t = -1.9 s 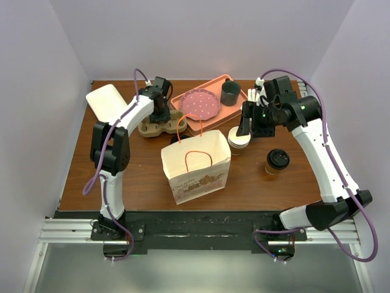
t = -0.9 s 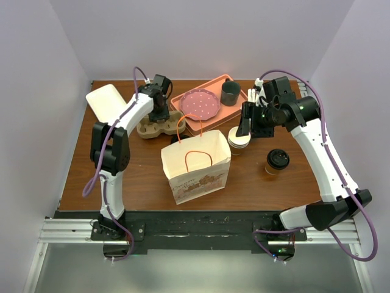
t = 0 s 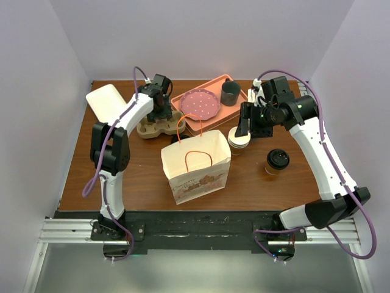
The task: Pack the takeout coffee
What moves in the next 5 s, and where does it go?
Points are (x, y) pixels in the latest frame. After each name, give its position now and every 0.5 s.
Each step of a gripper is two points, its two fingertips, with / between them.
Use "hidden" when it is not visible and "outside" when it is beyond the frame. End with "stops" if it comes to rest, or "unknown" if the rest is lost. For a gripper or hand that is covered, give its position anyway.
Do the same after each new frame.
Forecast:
cardboard cup carrier: (161, 124) (161, 124) (161, 124) (161, 124) (161, 124) (161, 124) (160, 124) (160, 123) (160, 123) (159, 122) (159, 116)

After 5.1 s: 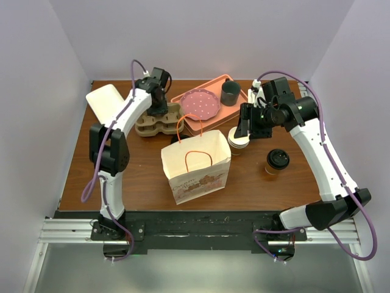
cardboard cup carrier: (158, 114) (163, 95) (162, 104) (166, 117) (176, 125) (186, 133) (188, 135) (186, 137) (185, 138) (186, 138) (184, 142)
robot's left gripper: (155, 115)/(162, 114) (158, 98)/(166, 95) (152, 108)/(159, 103) (158, 127)/(162, 121) (166, 131)/(169, 123) (181, 144)/(185, 137) (178, 141)/(183, 134) (177, 143)/(181, 137) (178, 144)/(183, 138) stops
robot's right gripper: (235, 136)/(249, 137) (234, 131)/(248, 132) (229, 133)/(242, 133) (218, 138)/(230, 137) (219, 142)/(232, 141) (222, 143)/(228, 142) (219, 139)/(231, 137) (219, 153)/(223, 140) (212, 156)/(214, 142) (203, 164)/(204, 155) (204, 170)/(204, 170)

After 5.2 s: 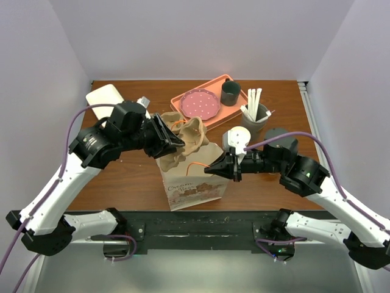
paper bag with orange handles: (193, 175) (189, 175) (187, 175) (186, 175) (185, 172) (186, 165) (186, 158) (183, 158) (181, 157) (178, 157) (176, 157)
cardboard cup carrier: (183, 143) (181, 148) (179, 151) (178, 152) (180, 149) (184, 141) (188, 133) (184, 136) (181, 139) (179, 141) (178, 141)
robot's left gripper: (177, 148)/(183, 143) (176, 150)/(183, 145) (173, 156)/(181, 151) (173, 156)/(181, 151) (173, 157)/(180, 153) (176, 153)/(184, 150) (183, 134)/(192, 132) (179, 137)/(188, 135) (176, 140)/(184, 139) (173, 143)/(182, 142) (172, 143)/(181, 141)
robot's right gripper: (204, 170)/(204, 170) (201, 164)/(201, 164) (203, 164)/(206, 153) (213, 116)/(223, 113) (209, 140)/(216, 137) (209, 145)/(209, 145) (214, 130)/(214, 130) (214, 136)/(214, 136) (213, 136)/(213, 136) (212, 134)/(212, 134) (207, 136)/(212, 135)

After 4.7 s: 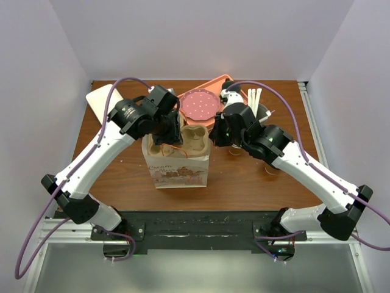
paper bag with orange handles: (177, 157) (176, 157) (175, 157) (175, 155) (175, 154) (175, 155) (175, 156) (173, 157) (167, 157) (174, 159) (177, 159)
cardboard cup carrier: (178, 141) (178, 141) (177, 146) (175, 146) (175, 145) (175, 147) (175, 148) hidden (164, 160) (176, 163) (177, 164)
robot's left gripper: (172, 142)/(181, 141) (173, 143)/(182, 142) (172, 148)/(180, 148) (170, 150)/(178, 149) (169, 145)/(178, 144) (170, 149)/(178, 148) (170, 148)/(181, 147) (171, 145)/(185, 143) (174, 140)/(190, 139) (173, 159)/(187, 159) (174, 157)/(188, 158)
robot's right gripper: (211, 135)/(211, 135) (206, 135)/(213, 134) (203, 135)/(203, 135) (204, 133)/(204, 133) (204, 134)/(204, 134) (204, 134)/(205, 134) (203, 133)/(204, 133) (204, 133)/(204, 133) (203, 132)/(203, 132) (202, 132)/(202, 132) (198, 129)/(202, 127)

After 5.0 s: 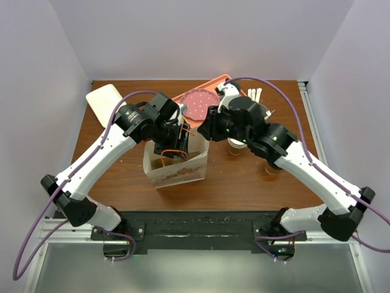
paper bag with orange handles: (177, 159) (177, 159) (177, 159) (178, 163) (179, 169) (180, 174) (182, 168) (184, 162) (185, 159) stops
robot's left gripper: (174, 157)/(188, 158) (173, 157)/(187, 159) (173, 157)/(187, 159) (169, 158)/(184, 162) (167, 154)/(182, 159) (168, 132)/(190, 137) (148, 120)/(173, 122) (138, 129)/(156, 129) (143, 138)/(159, 139) (150, 137)/(160, 137) (154, 144)/(157, 144)
robot's right gripper: (198, 129)/(203, 128) (189, 140)/(192, 133) (190, 135)/(190, 135) (190, 131)/(190, 131) (192, 130)/(192, 130) (196, 129)/(196, 129) (196, 127)/(196, 127) (195, 125)/(195, 125) (189, 121)/(190, 120) (192, 123)/(212, 113) (220, 125)/(244, 126)

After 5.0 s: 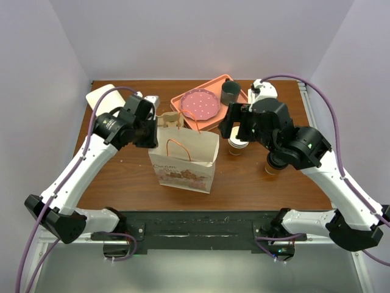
paper bag with orange handles: (185, 159) (189, 162) (189, 162) (189, 162) (189, 162) (189, 162) (189, 162) (189, 162) (189, 162) (189, 162) (192, 166)
brown coffee cup with black lid: (277, 162) (277, 162) (277, 162) (277, 162) (277, 162) (277, 161) (278, 158) (281, 153) (278, 129) (240, 116) (218, 140)
robot's left gripper: (154, 144)/(157, 144) (159, 151)/(162, 151) (150, 152)/(171, 154) (146, 153)/(167, 154) (143, 152)/(165, 153) (143, 152)/(164, 153) (142, 151)/(164, 153) (138, 150)/(160, 152) (146, 147)/(160, 148) (160, 140)/(161, 140) (167, 141)/(167, 141)
robot's right gripper: (220, 125)/(244, 126) (265, 142)/(287, 151) (279, 144)/(298, 157) (275, 145)/(290, 160) (273, 148)/(287, 163) (273, 152)/(285, 167) (274, 151)/(285, 164) (276, 145)/(290, 155) (273, 126)/(292, 130) (244, 119)/(261, 113) (227, 142)/(239, 130)

